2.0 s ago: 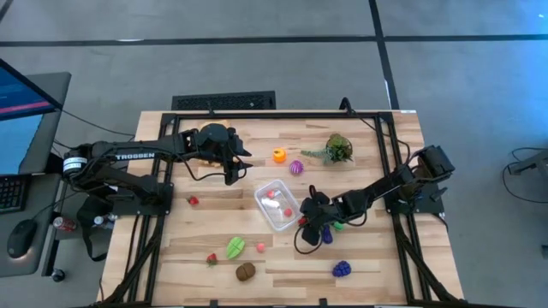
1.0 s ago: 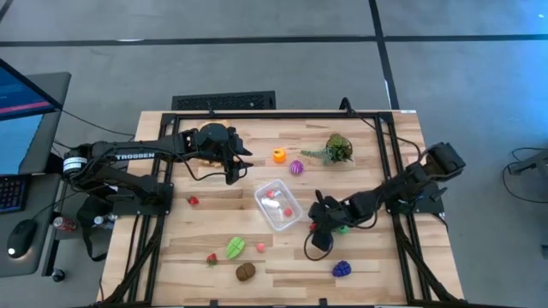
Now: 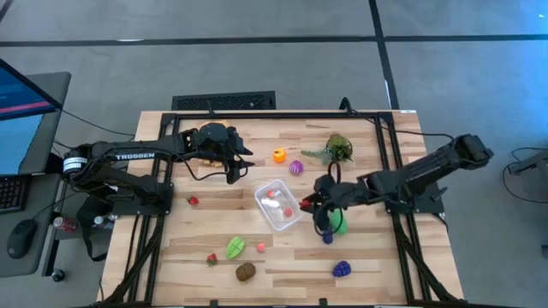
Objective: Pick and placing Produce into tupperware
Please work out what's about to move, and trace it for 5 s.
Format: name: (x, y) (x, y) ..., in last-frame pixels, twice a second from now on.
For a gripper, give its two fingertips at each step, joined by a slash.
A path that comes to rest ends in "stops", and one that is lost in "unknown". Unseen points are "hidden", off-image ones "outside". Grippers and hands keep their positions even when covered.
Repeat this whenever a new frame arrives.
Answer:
red toy strawberry: (307, 204) (297, 195) (284, 196) (276, 204) (275, 211) stops
robot's left gripper: (253, 154)/(254, 163) (253, 155)/(254, 164) (254, 153)/(255, 162) (254, 153)/(256, 162) (255, 153)/(256, 162) (255, 154)/(256, 163) (255, 154)/(256, 163) (255, 157)/(256, 166) (253, 160)/(255, 168) (266, 152)/(267, 161) (273, 144)/(274, 152)
robot's right gripper: (300, 208)/(303, 201) (292, 194)/(295, 186) (277, 201)/(280, 193) (271, 205)/(274, 197) (271, 206)/(275, 197) (279, 200)/(282, 189) (305, 192)/(308, 180) (329, 188)/(331, 176) (342, 185)/(345, 173) (346, 183)/(349, 171) (347, 183)/(351, 171)

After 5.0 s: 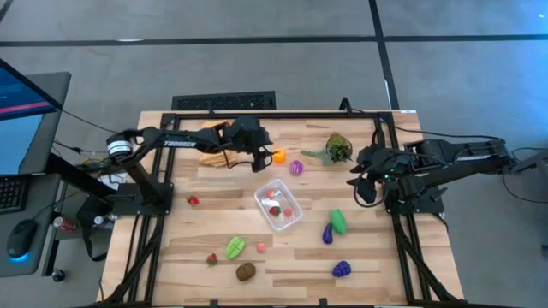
robot's left gripper: (273, 144)/(274, 152) (276, 140)/(276, 153) (278, 145)/(276, 159) (279, 149)/(278, 163) (280, 148)/(278, 162) (281, 149)/(280, 164) (281, 155)/(281, 169) (279, 154)/(278, 169) (279, 155)/(278, 167) (279, 155)/(279, 167) (284, 149)/(283, 161)

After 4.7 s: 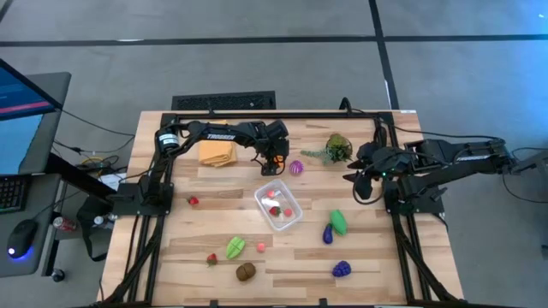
orange toy fruit: (278, 161) (282, 155) (285, 153) (282, 169) (279, 186) (280, 193) (281, 197) (284, 203) stops
robot's left gripper: (279, 155)/(278, 166) (287, 145)/(286, 157) (286, 153)/(284, 164) (285, 173)/(282, 184) (277, 186)/(273, 197) (277, 190)/(275, 201) (281, 189)/(279, 201) (281, 188)/(278, 201) (272, 181)/(270, 194) (262, 169)/(260, 184) (238, 145)/(240, 163)
robot's right gripper: (343, 177)/(348, 166) (343, 177)/(348, 167) (343, 176)/(348, 165) (340, 176)/(345, 165) (335, 184)/(340, 172) (334, 186)/(339, 175) (334, 186)/(338, 174) (333, 186)/(338, 174) (332, 186)/(337, 174) (324, 189)/(329, 177) (307, 184)/(314, 173)

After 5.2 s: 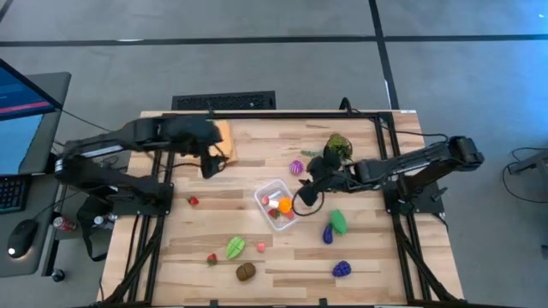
robot's left gripper: (222, 141)/(228, 158) (204, 148)/(211, 160) (204, 147)/(211, 159) (208, 145)/(215, 158) stops
robot's right gripper: (299, 180)/(307, 171) (286, 177)/(294, 169) (292, 156)/(303, 150) (295, 159)/(309, 153) (291, 170)/(305, 163) (290, 166)/(305, 160) (289, 172)/(303, 166) stops

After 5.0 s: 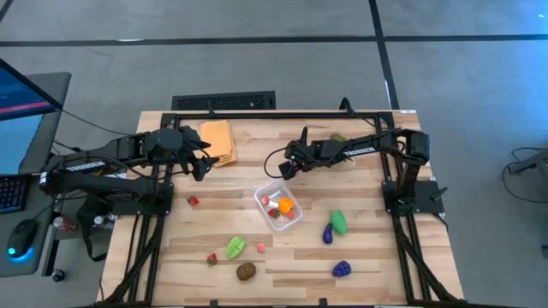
purple striped toy onion: (295, 166) (295, 166) (295, 166) (294, 167) (289, 164) (285, 165) (282, 172) (278, 179) (275, 190) (275, 193) (274, 195)
robot's right gripper: (287, 169)/(302, 162) (287, 168)/(301, 162) (287, 168)/(300, 162) (287, 170)/(300, 164) (281, 166)/(293, 159) (277, 163)/(289, 154) (277, 169)/(288, 158) (275, 184)/(284, 171) (272, 197)/(281, 184) (271, 196)/(280, 182) (270, 200)/(280, 187)

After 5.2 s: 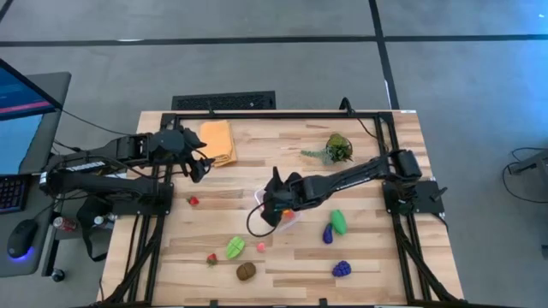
robot's left gripper: (207, 145)/(215, 159) (204, 140)/(213, 154) (201, 136)/(212, 150) (201, 136)/(211, 149) (201, 137)/(211, 150) (202, 138)/(212, 152) (198, 148)/(206, 162) (199, 150)/(207, 164) (199, 178)/(204, 192) (186, 189)/(192, 201) (187, 190)/(192, 203)
robot's right gripper: (269, 205)/(279, 192) (267, 198)/(278, 186) (269, 196)/(280, 184) (269, 201)/(280, 189) (269, 201)/(280, 189) (267, 201)/(281, 187) (278, 189)/(289, 172) (323, 176)/(337, 161) (340, 191)/(353, 175) (358, 190)/(365, 173) (360, 189)/(365, 171)

